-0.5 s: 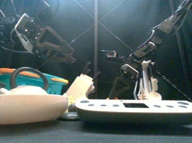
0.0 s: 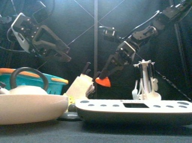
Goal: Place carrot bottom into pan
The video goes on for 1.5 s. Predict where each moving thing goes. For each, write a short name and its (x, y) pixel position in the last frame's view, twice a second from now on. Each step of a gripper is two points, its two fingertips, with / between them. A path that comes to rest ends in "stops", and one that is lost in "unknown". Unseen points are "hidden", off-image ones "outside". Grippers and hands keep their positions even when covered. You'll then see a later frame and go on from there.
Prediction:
orange carrot piece: (104, 82) (80, 68) (48, 80) hidden
robot's left gripper: (70, 56)/(68, 48) (60, 62)/(59, 53) (54, 69)/(54, 60) (54, 68)/(55, 60)
robot's right gripper: (103, 73)/(102, 76) (81, 54)/(80, 59) (49, 61)/(52, 68) (40, 70)/(46, 79)

